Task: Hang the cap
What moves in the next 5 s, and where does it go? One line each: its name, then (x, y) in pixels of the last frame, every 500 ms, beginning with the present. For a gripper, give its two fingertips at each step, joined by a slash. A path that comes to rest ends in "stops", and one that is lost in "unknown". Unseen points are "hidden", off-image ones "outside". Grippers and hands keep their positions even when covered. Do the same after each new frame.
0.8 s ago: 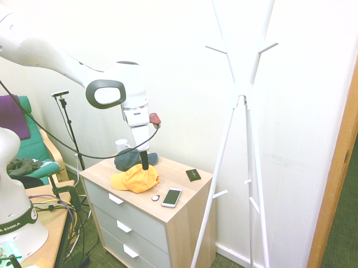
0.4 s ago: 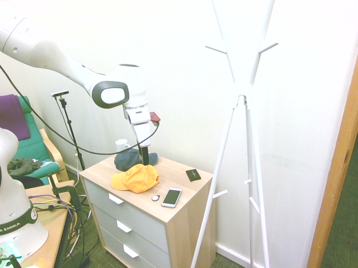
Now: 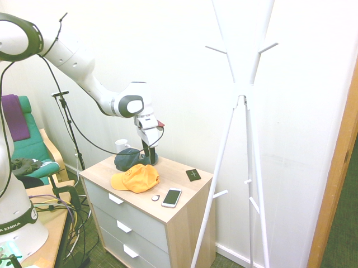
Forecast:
yellow baseball cap: (136, 179) (136, 179) (136, 179) (136, 179) (136, 180) (136, 180) (151, 174) (170, 166) (185, 147) (190, 110) (192, 69)
gripper: (153, 160)/(147, 154) (152, 167)/(146, 162) (150, 170)/(143, 164) (149, 170)/(143, 164) (148, 170)/(144, 166) (146, 169)/(145, 168) (150, 168)/(149, 168) (168, 153)/(168, 154) (184, 126)/(183, 127) (185, 80)/(185, 82) (188, 49)/(188, 51)

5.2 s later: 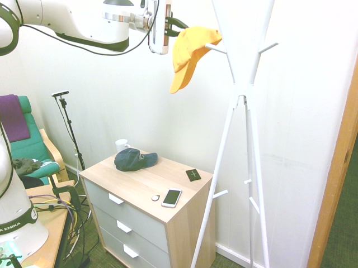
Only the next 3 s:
yellow baseball cap: (192, 54) (195, 50) (199, 57) (205, 69) (210, 80) (213, 82) (212, 85)
gripper: (186, 34)/(186, 36) (185, 15)/(185, 18) (193, 36)/(193, 38) (197, 56)/(197, 59) (200, 56)/(199, 62) (203, 53)/(200, 67) (208, 52)/(202, 72)

